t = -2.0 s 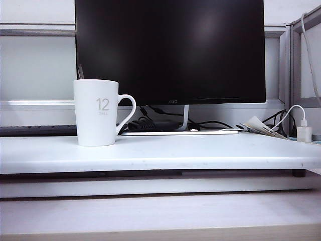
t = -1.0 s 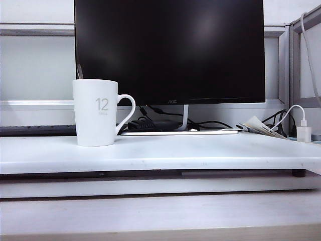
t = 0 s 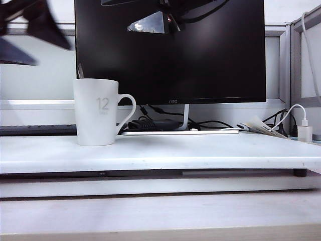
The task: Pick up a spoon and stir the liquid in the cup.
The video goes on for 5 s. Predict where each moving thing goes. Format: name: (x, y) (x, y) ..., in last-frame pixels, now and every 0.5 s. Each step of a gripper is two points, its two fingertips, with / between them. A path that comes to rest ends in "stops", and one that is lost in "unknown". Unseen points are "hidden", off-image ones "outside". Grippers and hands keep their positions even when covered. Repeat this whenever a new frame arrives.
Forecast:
metal spoon: (90, 104) (90, 104) (90, 104) (90, 104) (90, 104) (94, 91) (102, 75) (98, 81) (92, 90) (99, 91) (97, 95)
robot's left gripper: (38, 64)/(74, 50) (38, 67)/(73, 58) (36, 72)/(72, 64) (35, 75)/(71, 68) (31, 76)/(67, 71) (30, 76)/(67, 70) (32, 71)/(68, 66) (34, 66)/(70, 60) stops
robot's right gripper: (106, 3)/(130, 31) (76, 33)/(100, 55) (66, 61)/(92, 77) (65, 66)/(89, 76) (67, 71)/(73, 74) (77, 64)/(78, 64) (99, 32)/(100, 33) (93, 50)/(94, 50) (89, 61)/(90, 62) (92, 53)/(92, 53) (98, 69)/(99, 69)

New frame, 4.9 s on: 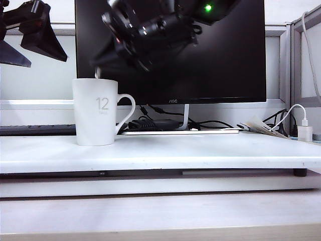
metal spoon: (98, 99) (94, 84) (99, 102) (94, 90) (101, 91) (96, 89) (102, 92) (100, 94) (103, 95) (105, 100) (92, 103)
robot's left gripper: (32, 66)/(69, 61) (32, 66)/(69, 61) (32, 66)/(69, 61) (32, 66)/(69, 61) (32, 67)/(69, 62) (32, 67)/(69, 62) (32, 67)/(68, 62) (32, 67)/(68, 62) (32, 68)/(68, 63) (31, 68)/(68, 63) (29, 58)/(66, 53)
robot's right gripper: (92, 64)/(92, 64) (92, 47)/(92, 48) (97, 69)/(98, 69) (92, 48)/(92, 49) (101, 69)/(101, 69) (88, 47)/(89, 47) (101, 67)/(101, 67) (87, 47)/(88, 47) (105, 70)/(106, 70) (94, 59)/(99, 61) (87, 17)/(112, 35)

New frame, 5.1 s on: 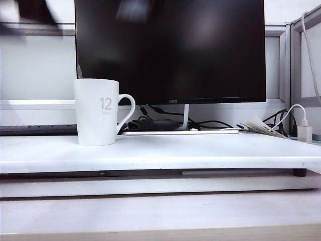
robot's left gripper: (26, 38)/(64, 32) outside outside outside outside outside outside outside outside outside outside
robot's right gripper: outside/(119, 9) outside outside (298, 26)/outside outside outside outside outside outside outside outside

